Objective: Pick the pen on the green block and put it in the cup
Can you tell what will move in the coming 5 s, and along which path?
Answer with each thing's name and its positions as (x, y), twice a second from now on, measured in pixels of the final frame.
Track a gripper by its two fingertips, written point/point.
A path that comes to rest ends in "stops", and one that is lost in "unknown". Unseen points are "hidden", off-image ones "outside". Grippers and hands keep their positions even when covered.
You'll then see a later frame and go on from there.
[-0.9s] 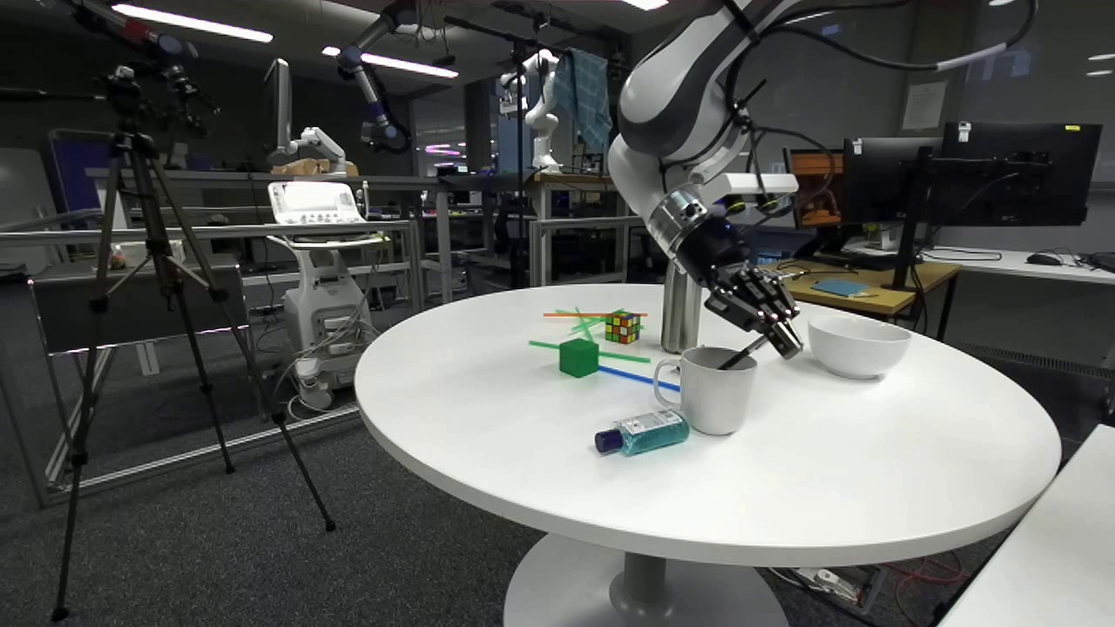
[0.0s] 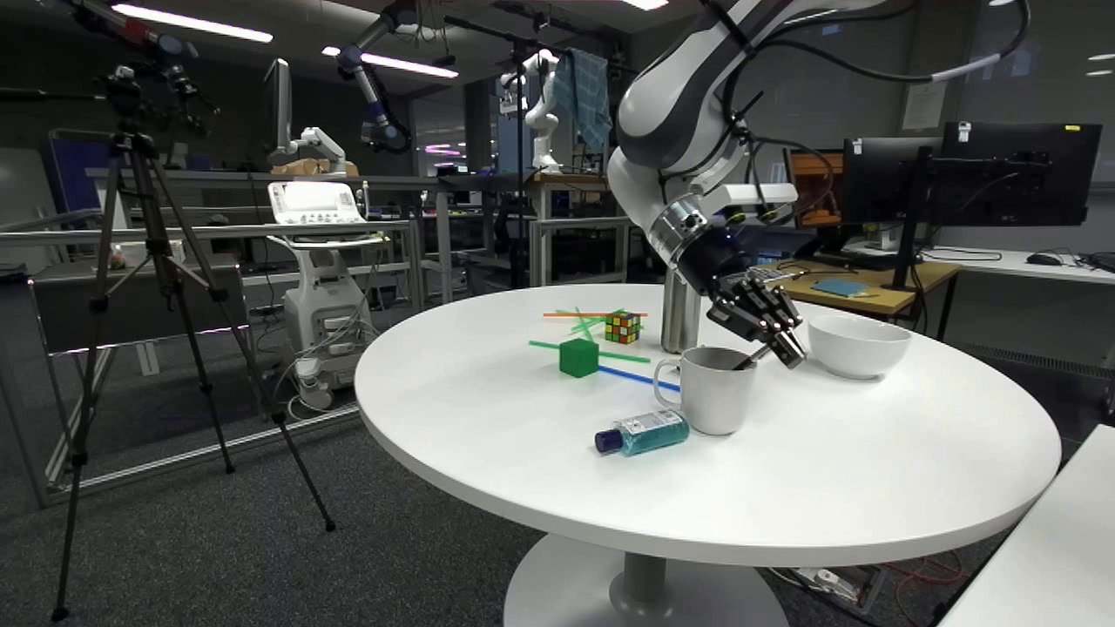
gripper: (802, 366)/(800, 367) (802, 366)/(800, 367) (802, 366)/(800, 367) (802, 366)/(800, 367) (804, 366)/(799, 368) (813, 357)/(784, 370) (809, 349)/(769, 367) (792, 338)/(752, 355) (762, 320)/(723, 335) (758, 294)/(722, 307) (769, 260)/(737, 274)

